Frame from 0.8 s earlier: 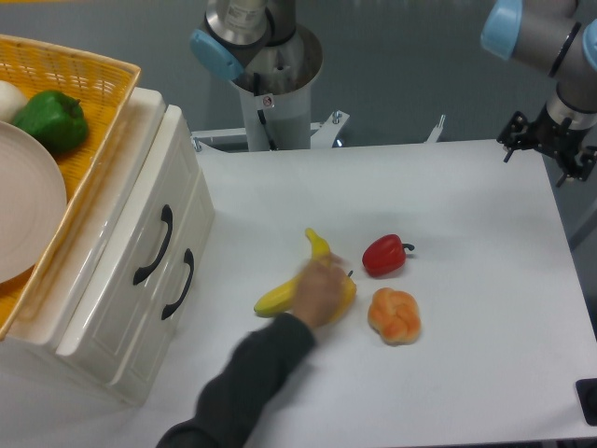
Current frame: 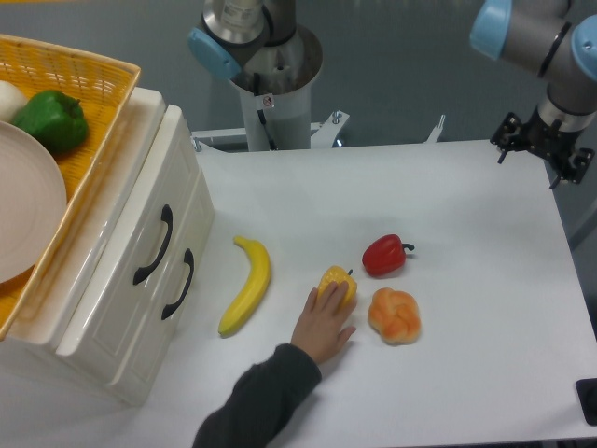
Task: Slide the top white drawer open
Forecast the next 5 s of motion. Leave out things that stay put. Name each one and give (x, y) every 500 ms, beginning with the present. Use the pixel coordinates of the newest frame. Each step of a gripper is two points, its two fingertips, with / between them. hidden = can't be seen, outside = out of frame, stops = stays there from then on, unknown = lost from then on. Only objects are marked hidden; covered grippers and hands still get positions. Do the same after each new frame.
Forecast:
top white drawer: (129, 239) (129, 239) (129, 239) (129, 239) (129, 239) (129, 239) (129, 239) (129, 239) (130, 239) (134, 241) (142, 244)
yellow bell pepper: (336, 291) (298, 351) stops
gripper: (549, 184)/(501, 161) (545, 181)/(490, 172) (482, 212)/(426, 207) (407, 232)/(351, 227) (301, 242)/(248, 226) (234, 248)/(180, 228) (224, 255)/(171, 233) (215, 259)/(162, 238) (217, 263)/(165, 242) (227, 266)/(174, 245) (249, 272)/(196, 253)

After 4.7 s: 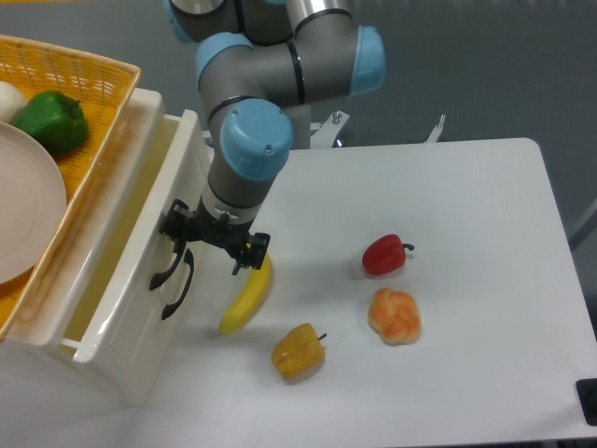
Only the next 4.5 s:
top white drawer: (136, 242) (146, 245) (156, 249) (166, 253) (173, 255) (178, 257) stops
gripper: (233, 267)/(180, 247) (263, 276)/(210, 257) (283, 281)/(228, 264) (305, 283)/(251, 266) (321, 283)/(266, 267) (331, 285)/(277, 270) (328, 289)/(275, 273) (331, 291)/(279, 275) (396, 287)/(339, 277) (488, 264)/(432, 249)

